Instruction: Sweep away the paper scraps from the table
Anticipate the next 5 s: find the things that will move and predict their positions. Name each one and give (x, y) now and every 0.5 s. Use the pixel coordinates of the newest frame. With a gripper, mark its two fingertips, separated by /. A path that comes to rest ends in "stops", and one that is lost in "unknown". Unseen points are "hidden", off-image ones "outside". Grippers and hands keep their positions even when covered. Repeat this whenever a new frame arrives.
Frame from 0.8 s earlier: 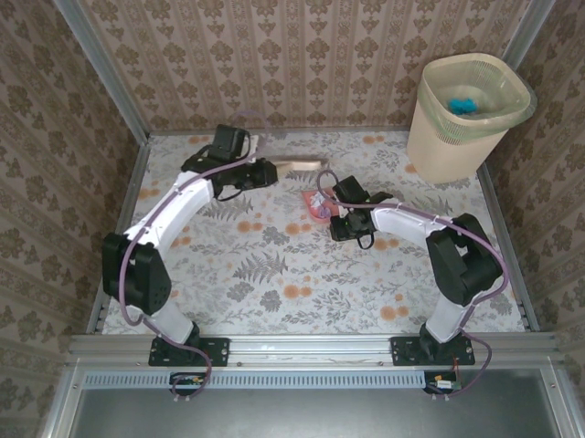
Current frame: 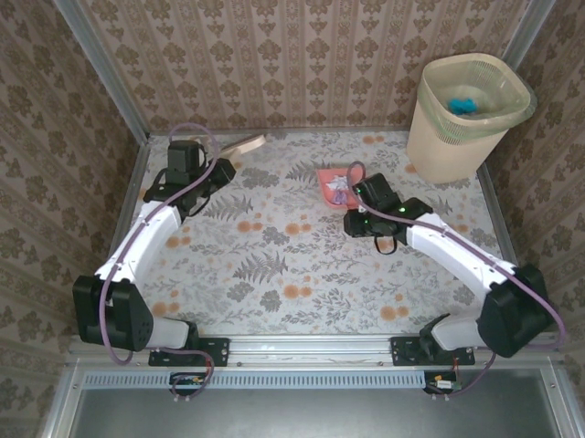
wooden hand brush: (239, 149) (239, 148) (241, 147) (243, 147) (243, 148) (244, 149) (245, 150) (239, 148) (237, 148) (250, 158) (262, 168)
pink dustpan: (342, 188) (364, 172) (376, 100) (423, 47) (455, 34) (463, 37) (477, 33) (407, 100) (350, 156) (343, 170) (336, 183)
white paper scrap: (337, 183) (375, 179) (388, 108) hidden hidden (456, 111) stops
purple paper scrap: (339, 196) (363, 180) (376, 109) hidden hidden hidden hidden hidden hidden hidden hidden
robot's left gripper: (225, 172)/(231, 168) (226, 171)/(232, 167) (227, 170)/(232, 166) (228, 170)/(233, 166) (229, 171)/(234, 167) (230, 171)/(235, 167) (231, 171)/(236, 168) (227, 171)/(232, 167) (223, 171)/(228, 167) (244, 176)/(250, 173) (255, 182)/(261, 180)
robot's right gripper: (349, 224)/(356, 224) (368, 212)/(377, 212) (367, 149)/(375, 150) (417, 75)/(422, 82) (435, 59)/(434, 67) (446, 58)/(442, 66) (455, 59)/(451, 68) (380, 113)/(386, 118) (346, 200)/(354, 200) (335, 219)/(342, 219) (333, 217)/(339, 218)

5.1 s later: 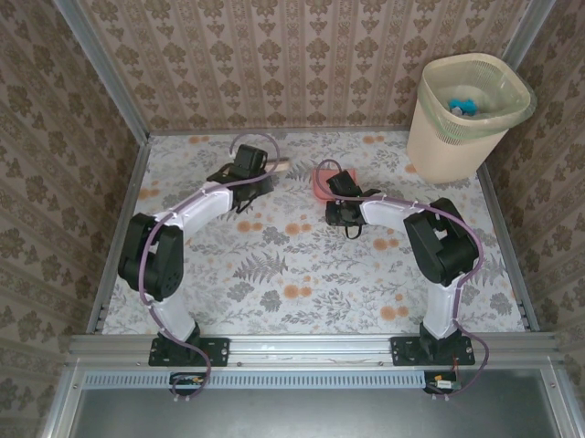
wooden hand brush: (265, 170) (264, 174) (263, 179) stops
robot's left gripper: (257, 184)/(263, 182) (255, 199)/(262, 197) (256, 203)/(262, 201) (253, 212)/(270, 207) (228, 193)/(259, 181) (146, 188)/(177, 169) (154, 213)/(187, 201) (153, 212)/(186, 202) (166, 208)/(198, 203) (174, 206)/(206, 205) (174, 206)/(206, 205)
robot's right gripper: (332, 217)/(339, 217) (329, 217)/(341, 218) (331, 217)/(354, 219) (370, 202)/(397, 212) (410, 195)/(439, 215) (428, 202)/(460, 217) (404, 203)/(436, 209) (394, 202)/(426, 204) (388, 204)/(421, 203) (397, 199)/(429, 202) (396, 199)/(428, 202)

